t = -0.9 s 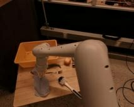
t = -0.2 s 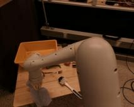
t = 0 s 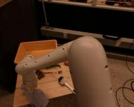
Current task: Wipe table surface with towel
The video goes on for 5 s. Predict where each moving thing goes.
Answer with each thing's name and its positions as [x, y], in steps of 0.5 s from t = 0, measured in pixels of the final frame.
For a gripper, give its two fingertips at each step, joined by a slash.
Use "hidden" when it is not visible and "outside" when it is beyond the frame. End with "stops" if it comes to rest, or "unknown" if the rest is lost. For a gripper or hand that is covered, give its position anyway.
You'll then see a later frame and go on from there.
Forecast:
gray towel: [36, 97] [28, 95] [31, 86] [32, 90] [34, 94] [30, 97] [29, 95] [37, 86] [45, 90] [42, 96] [30, 95]
robot's right gripper: [33, 90]/[34, 89] [27, 86]/[28, 86] [31, 78]/[32, 77] [41, 77]/[42, 76] [41, 82]/[41, 81] [27, 89]/[28, 88] [27, 85]/[28, 85] [37, 77]/[38, 77] [46, 78]/[47, 78] [41, 86]/[42, 86] [28, 86]/[29, 85]

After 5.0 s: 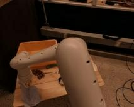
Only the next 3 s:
gray towel: [30, 95] [29, 90] [36, 86] [46, 90] [41, 99] [26, 102] [23, 98]
robot's right gripper: [28, 86]/[29, 85] [25, 80]/[26, 80] [37, 76]/[38, 75] [48, 79]/[49, 79] [40, 89]/[41, 89] [24, 95]/[25, 95] [22, 89]/[23, 88]

